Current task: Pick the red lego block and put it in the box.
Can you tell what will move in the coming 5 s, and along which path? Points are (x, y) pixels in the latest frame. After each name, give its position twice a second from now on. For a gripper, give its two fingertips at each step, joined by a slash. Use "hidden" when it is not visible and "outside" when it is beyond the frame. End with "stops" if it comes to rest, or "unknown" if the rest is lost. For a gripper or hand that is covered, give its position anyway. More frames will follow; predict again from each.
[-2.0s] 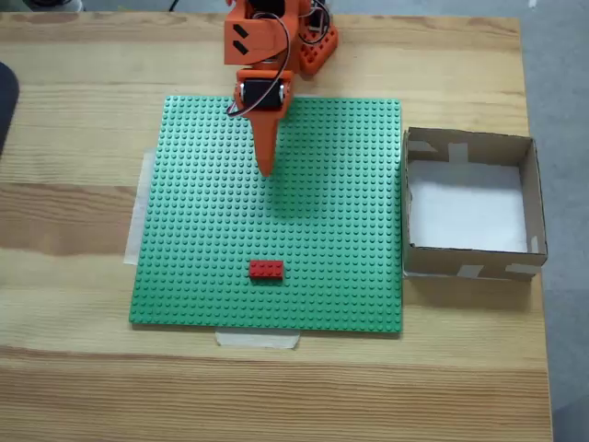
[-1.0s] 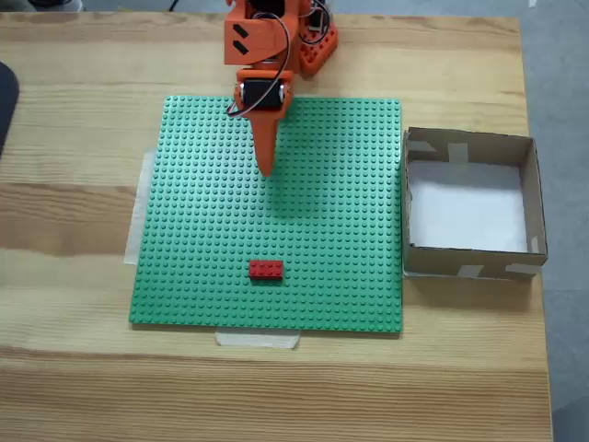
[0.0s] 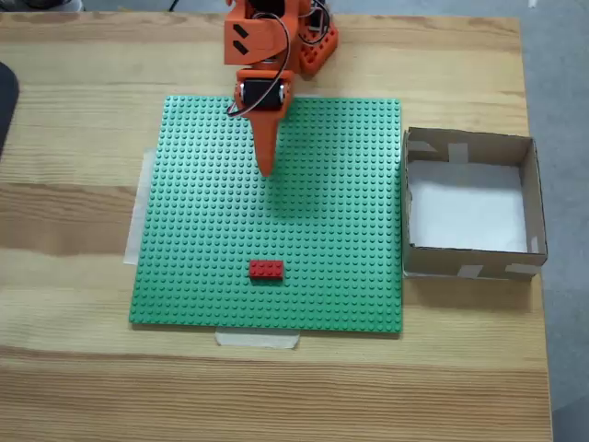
orange robot gripper: (266, 175)/(266, 172) (266, 175)/(266, 172) (266, 175)/(266, 172) (267, 176)/(267, 173) (269, 172)/(269, 169) (263, 189)/(263, 185) (256, 211)/(256, 207) (253, 252)/(254, 234) (258, 280)/(258, 251) (263, 283)/(262, 257) (263, 282)/(263, 262)

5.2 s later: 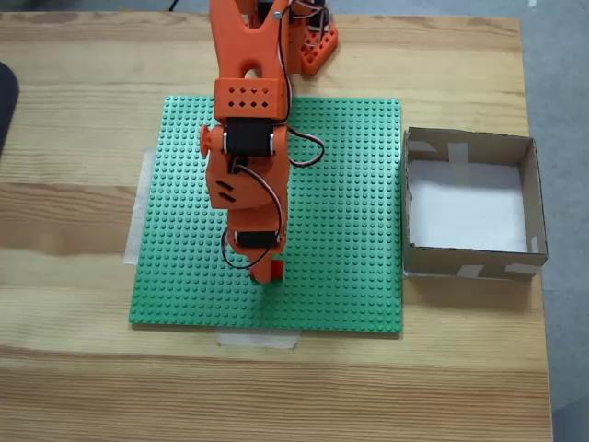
red lego block: (266, 270) (267, 275) (282, 257) (348, 218) (419, 187) (447, 181) (465, 181) (482, 181) (478, 185) (468, 189) (458, 193)
orange robot gripper: (263, 282)/(263, 264) (263, 285)/(263, 269) (280, 264)/(279, 250) (349, 225)/(345, 213) (425, 193)/(417, 183) (454, 187)/(444, 177) (472, 187)/(462, 177) (490, 187)/(479, 177) (486, 178)/(477, 169) (477, 167)/(470, 160) (468, 156)/(462, 150)

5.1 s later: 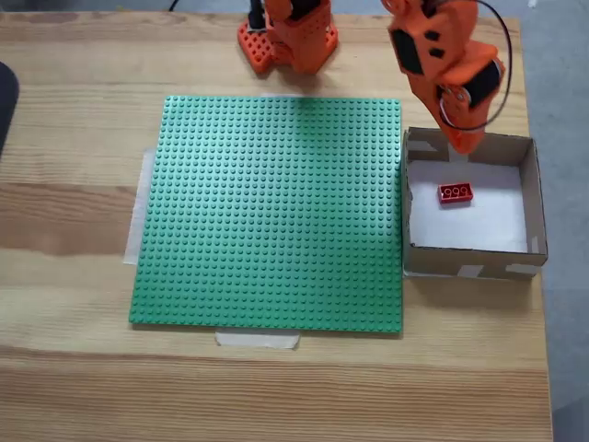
orange robot gripper: (467, 154)/(461, 148) (391, 160)/(388, 156) (316, 166)/(315, 163) (266, 166)/(266, 164) (258, 168)/(258, 166) (263, 172)/(263, 170) (266, 174)/(266, 171) stops

